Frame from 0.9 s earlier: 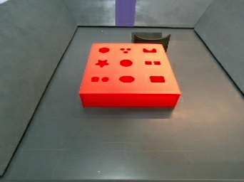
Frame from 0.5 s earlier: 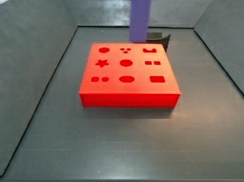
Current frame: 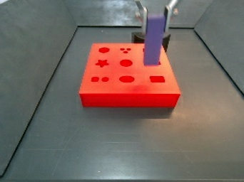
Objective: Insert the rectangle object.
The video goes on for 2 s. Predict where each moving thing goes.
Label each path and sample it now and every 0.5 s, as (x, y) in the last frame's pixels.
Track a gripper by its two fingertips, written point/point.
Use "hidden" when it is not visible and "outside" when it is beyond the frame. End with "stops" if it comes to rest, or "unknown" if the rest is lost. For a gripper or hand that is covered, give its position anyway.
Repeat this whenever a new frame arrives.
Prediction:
purple rectangular peg: (154, 40) (164, 54) (162, 59) (159, 67) (156, 72)
robot gripper: (144, 34)/(165, 34) (156, 49)/(175, 48) (154, 54)/(173, 53) (151, 63)/(169, 61) (148, 68)/(166, 67)

